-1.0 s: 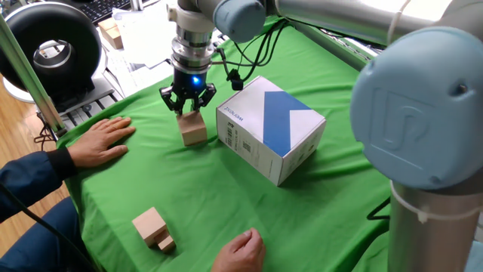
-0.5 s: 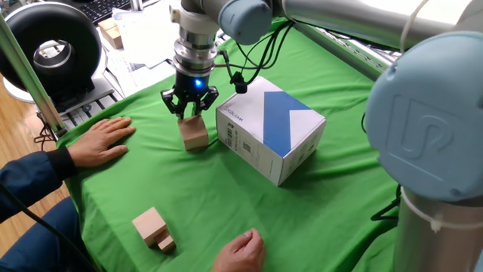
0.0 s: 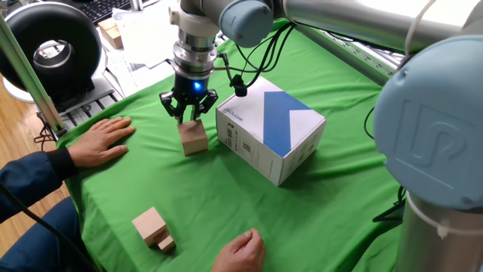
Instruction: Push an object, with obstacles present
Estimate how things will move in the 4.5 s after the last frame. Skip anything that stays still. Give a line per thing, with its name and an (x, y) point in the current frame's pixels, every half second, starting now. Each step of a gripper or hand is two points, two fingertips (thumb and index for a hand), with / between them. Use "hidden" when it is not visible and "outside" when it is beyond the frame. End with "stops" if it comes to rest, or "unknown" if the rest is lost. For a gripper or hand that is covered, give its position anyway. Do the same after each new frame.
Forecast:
wooden cube: (192, 138) (193, 142) (193, 146) (192, 150) (194, 154) (197, 158) stops
human hand on the right: (250, 233)/(253, 230) (250, 233)/(253, 230) (251, 233)/(254, 230) (251, 233)/(254, 230) (254, 235)/(256, 232) (259, 239)/(261, 236) stops
gripper: (181, 124)/(194, 123) (180, 127)/(193, 126) (179, 132)/(192, 131) (177, 136)/(188, 135) (180, 139)/(191, 138) (186, 144)/(197, 143) (187, 141)/(198, 139) (187, 111)/(190, 110) (204, 82)/(204, 82) (226, 77)/(227, 76)

